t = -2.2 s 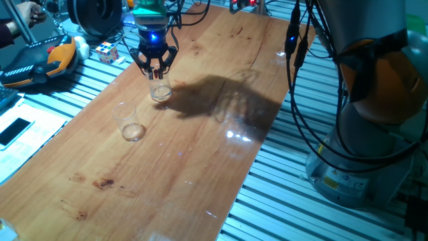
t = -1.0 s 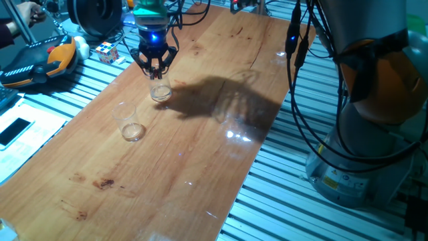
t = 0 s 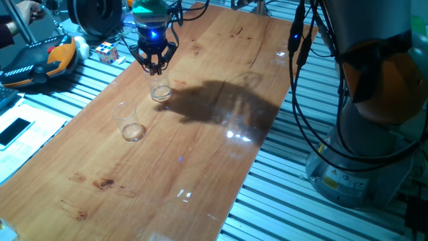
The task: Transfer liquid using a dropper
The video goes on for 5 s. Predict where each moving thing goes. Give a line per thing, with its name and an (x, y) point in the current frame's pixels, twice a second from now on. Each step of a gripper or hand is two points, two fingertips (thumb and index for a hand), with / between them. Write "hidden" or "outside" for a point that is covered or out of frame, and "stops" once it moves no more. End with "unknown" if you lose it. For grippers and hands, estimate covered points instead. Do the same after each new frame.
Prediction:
glass dropper with red bulb: (157, 78) (157, 74) (155, 68) (152, 62) (151, 60) (151, 60) (152, 60) (152, 61) (152, 61) (152, 65) (154, 68)
human hand: (37, 9)/(41, 7) (35, 6)/(40, 4) (34, 4)/(38, 2) (32, 2)/(37, 1) (31, 1)/(36, 1) (31, 1)/(36, 1) (31, 1)/(36, 1) (31, 1)/(36, 1) (31, 1)/(36, 1) (33, 3)/(37, 1) (34, 4)/(38, 1)
gripper: (153, 72)/(156, 72) (153, 66)/(156, 66) (151, 59)/(154, 59) (148, 55)/(152, 54) (148, 53)/(151, 53) (148, 53)/(151, 53) (148, 54)/(152, 53) (148, 54)/(152, 53) (148, 55)/(153, 54) (148, 58)/(153, 57) (150, 61)/(153, 60)

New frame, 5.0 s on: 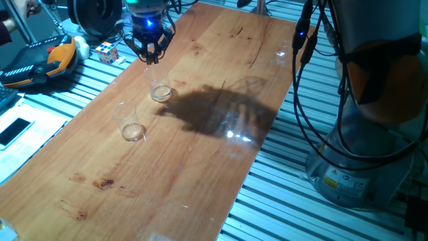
glass dropper with red bulb: (154, 68) (155, 72) (156, 74) (156, 76) (157, 78) (158, 79) stops
human hand: (34, 4)/(38, 1) (35, 6)/(39, 3) (36, 7)/(41, 4) (37, 9)/(42, 6) (38, 10)/(43, 8) stops
gripper: (150, 61)/(153, 60) (151, 64)/(153, 64) (151, 66)/(154, 66) (152, 69)/(154, 69) (153, 72)/(155, 72) (153, 73)/(155, 73) (153, 74)/(155, 74) (152, 74)/(157, 74) stops

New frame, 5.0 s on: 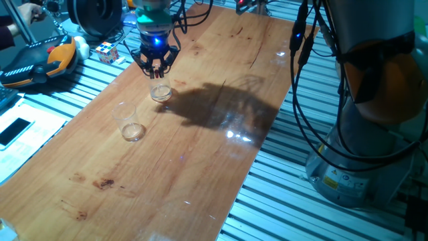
gripper: (152, 75)/(159, 74) (152, 76)/(160, 75) (153, 76)/(160, 75) (153, 77)/(161, 76) (153, 77)/(161, 76) (153, 77)/(162, 75) (154, 76)/(163, 74) (156, 75)/(165, 72) (158, 72)/(167, 69) (160, 71)/(170, 67) (162, 70)/(171, 66)

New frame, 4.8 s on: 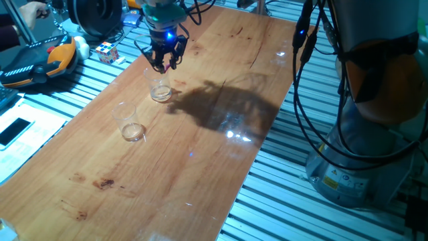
gripper: (162, 70)/(171, 66) (160, 69)/(169, 66) (156, 69)/(164, 67) (155, 69)/(162, 68) (154, 66)/(161, 65) (154, 66)/(160, 67) (156, 66)/(160, 67) stops

